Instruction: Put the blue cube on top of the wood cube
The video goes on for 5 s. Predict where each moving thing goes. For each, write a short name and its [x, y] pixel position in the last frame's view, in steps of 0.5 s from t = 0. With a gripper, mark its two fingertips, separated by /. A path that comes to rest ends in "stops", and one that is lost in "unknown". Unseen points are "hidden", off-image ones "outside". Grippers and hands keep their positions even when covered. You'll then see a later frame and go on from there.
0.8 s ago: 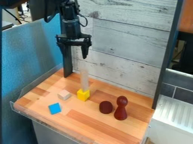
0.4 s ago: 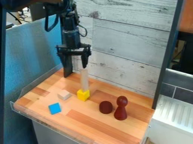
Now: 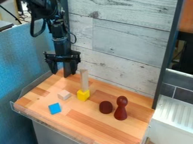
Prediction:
blue cube: [55, 109] [55, 109] [55, 109] [55, 109] [55, 109] [55, 109] [55, 109] [55, 109] [55, 109] [55, 107] [59, 95]
black robot gripper: [55, 74]/[73, 74] [46, 86]/[65, 86] [42, 97]/[61, 93] [44, 105]/[63, 98] [49, 107]/[67, 101] [49, 108]/[68, 103] [48, 108]/[67, 103] [45, 108]/[65, 104] [44, 109]/[63, 105] [47, 106]/[60, 103] [52, 95]/[63, 91]

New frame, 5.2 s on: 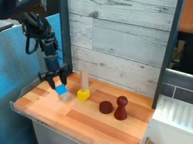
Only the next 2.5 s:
blue cube: [61, 90] [61, 88] [64, 90] [66, 93] stops
black robot gripper: [54, 89]/[65, 85] [54, 88]/[64, 84] [57, 90]/[67, 86] [59, 92]/[70, 88] [56, 95]/[73, 89] [55, 75]/[74, 71]

